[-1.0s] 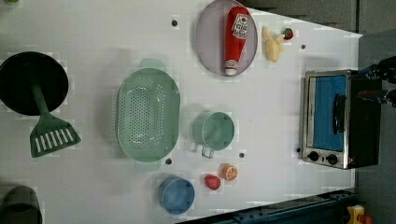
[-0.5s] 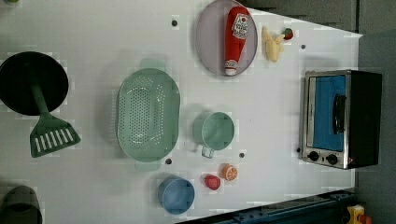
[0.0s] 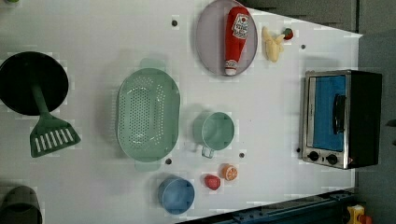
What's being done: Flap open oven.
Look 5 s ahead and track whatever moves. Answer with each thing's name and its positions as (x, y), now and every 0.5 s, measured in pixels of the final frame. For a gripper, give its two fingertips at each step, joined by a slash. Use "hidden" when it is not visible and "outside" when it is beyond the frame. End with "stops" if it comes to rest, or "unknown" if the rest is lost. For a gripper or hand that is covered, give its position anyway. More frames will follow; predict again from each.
blue oven door with black handle: (329, 113) (329, 113) (329, 113) (329, 113) (329, 113) (329, 113) (328, 113) (327, 113) (321, 113) (311, 113) (301, 112)
robot gripper: (385, 124)/(390, 123) (363, 137)/(367, 133) (370, 141)/(372, 138) (371, 127)/(374, 127) (363, 120)/(367, 121) (349, 120)/(352, 120) (336, 119)/(340, 119) (330, 118)/(335, 118) (317, 118)/(322, 118) (304, 116)/(308, 116) (290, 114)/(294, 114)

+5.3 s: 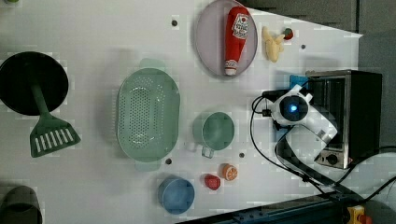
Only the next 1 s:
robot gripper: (282, 113)/(286, 113) (279, 89)/(284, 88) (330, 92)/(334, 84)

